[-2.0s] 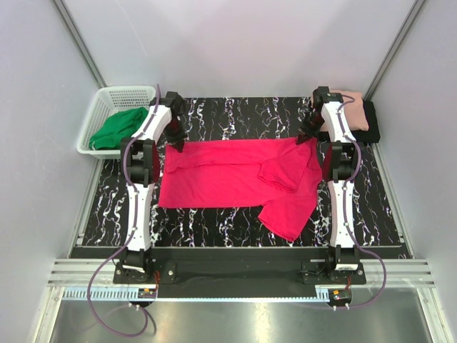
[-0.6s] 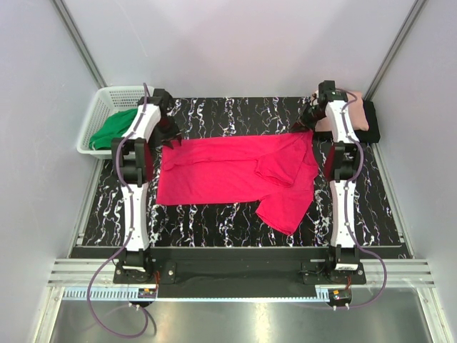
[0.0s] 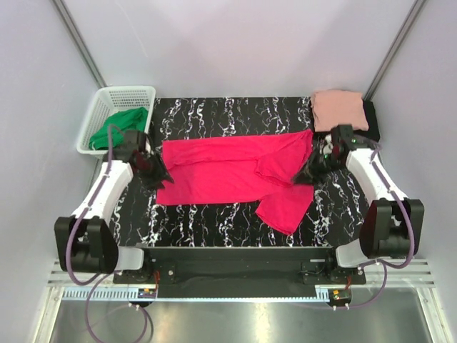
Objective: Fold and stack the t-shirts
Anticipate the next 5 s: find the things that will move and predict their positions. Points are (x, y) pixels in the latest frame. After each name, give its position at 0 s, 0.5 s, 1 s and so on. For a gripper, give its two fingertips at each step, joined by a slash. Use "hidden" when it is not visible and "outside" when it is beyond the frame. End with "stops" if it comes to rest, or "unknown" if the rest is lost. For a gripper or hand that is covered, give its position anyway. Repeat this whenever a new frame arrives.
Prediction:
robot's left gripper: (165, 186)/(173, 181) (169, 202)/(176, 196) (168, 203)/(175, 197) (167, 201)/(175, 196) (167, 199)/(174, 194) (167, 199)/(173, 194) stops
robot's right gripper: (292, 181)/(294, 183) (292, 206)/(295, 208) (297, 226)/(300, 229) (290, 236)/(294, 239) (288, 233)/(292, 237) stops

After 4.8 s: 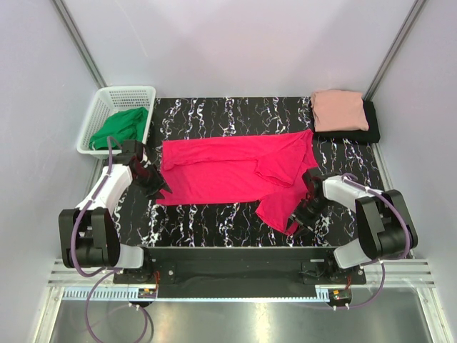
robot's left gripper: (164, 196)/(170, 192) (164, 196)/(170, 191) (163, 196)/(169, 191) (163, 196)/(169, 191) (158, 199)/(164, 194) (150, 204)/(157, 199) (150, 206)/(158, 201) (151, 205)/(159, 200) stops
robot's right gripper: (286, 232)/(292, 237) (288, 235)/(291, 237) (289, 237)/(289, 237) (289, 233)/(289, 233) (287, 224)/(287, 224) (286, 220)/(286, 220) (286, 219)/(286, 219) (285, 218)/(285, 218) stops

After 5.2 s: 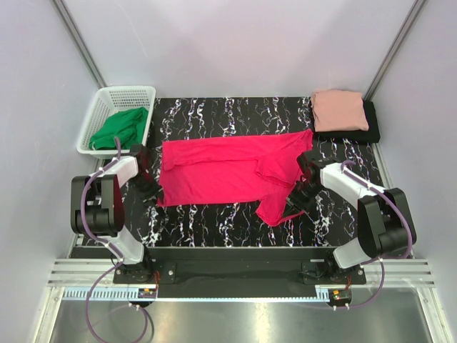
red t-shirt: (243, 172) (243, 172) (242, 171) (240, 169) (240, 168) (240, 167) (239, 166) (240, 164) (240, 161) stops
robot's left gripper: (156, 206)/(161, 203) (160, 204)/(160, 204) (156, 191)/(156, 191) (152, 187)/(152, 187) (155, 190)/(155, 190) (159, 189)/(159, 189) (160, 186)/(160, 186) (158, 178)/(158, 178) (158, 172)/(158, 172) (157, 169)/(157, 169) (155, 166)/(155, 166)
robot's right gripper: (283, 217)/(283, 217) (283, 216)/(283, 216) (285, 202)/(285, 202) (299, 192)/(299, 192) (297, 191)/(297, 191) (296, 180)/(296, 180) (297, 179)/(297, 179) (302, 165)/(302, 165) (304, 159)/(304, 159) (304, 150)/(304, 150) (302, 140)/(302, 140)

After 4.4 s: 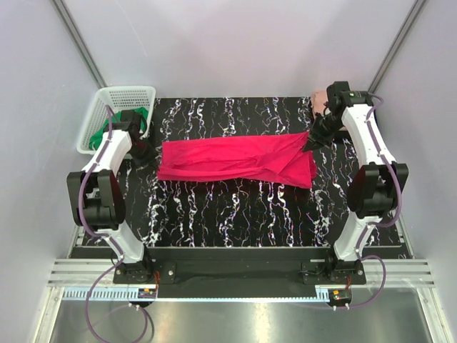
robot's left gripper: (157, 169)/(157, 169) (155, 166)/(155, 166) (154, 162)/(154, 162) (155, 165)/(155, 165) (155, 161)/(155, 161) (157, 161)/(157, 161) (160, 158)/(160, 158) (161, 157)/(161, 157) stops
robot's right gripper: (304, 151)/(304, 151) (302, 142)/(302, 142) (304, 140)/(304, 140) (305, 138)/(305, 138) (305, 135)/(305, 135) (308, 137)/(308, 137) (310, 139)/(310, 139) (308, 141)/(308, 141) stops

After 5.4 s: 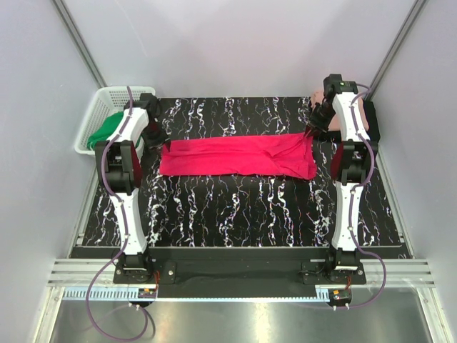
red t-shirt: (240, 156) (240, 156) (240, 156) (240, 156) (240, 156) (240, 156) (240, 156) (240, 158) (240, 161) (240, 165) (239, 168)
robot's left gripper: (160, 155)/(167, 151) (156, 154)/(164, 149) (158, 151)/(169, 145) (180, 162)/(191, 158) (177, 163)/(188, 160) (173, 164)/(184, 162) (175, 166)/(183, 164) (176, 167)/(180, 167) (174, 173)/(179, 172) (173, 182)/(178, 182) (171, 185)/(178, 184)
robot's right gripper: (306, 136)/(307, 137) (309, 132)/(310, 133) (309, 137)/(310, 137) (295, 149)/(296, 149) (298, 154)/(298, 154) (297, 163)/(297, 163) (298, 164)/(298, 164) (297, 164)/(297, 164) (298, 170)/(298, 170) (301, 186)/(301, 186) (303, 172)/(303, 172)

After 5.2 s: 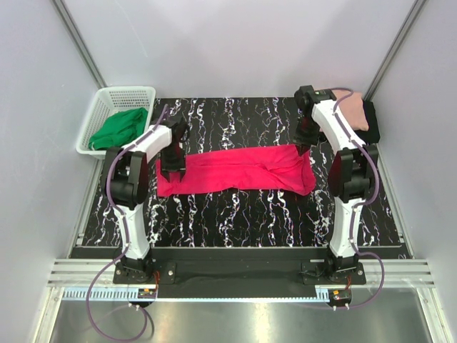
robot's left gripper: (170, 180)/(179, 180) (164, 159)/(176, 157) (159, 187)/(173, 183) (168, 185)/(181, 179) (172, 186)/(185, 181) stops
robot's right gripper: (301, 155)/(301, 155) (294, 154)/(294, 154) (292, 189)/(292, 189) (291, 186)/(291, 186) (298, 163)/(302, 166) (298, 162)/(302, 165) (297, 158)/(302, 161) (297, 163)/(302, 166) (296, 162)/(301, 165) (297, 165)/(301, 167) (298, 164)/(298, 164)

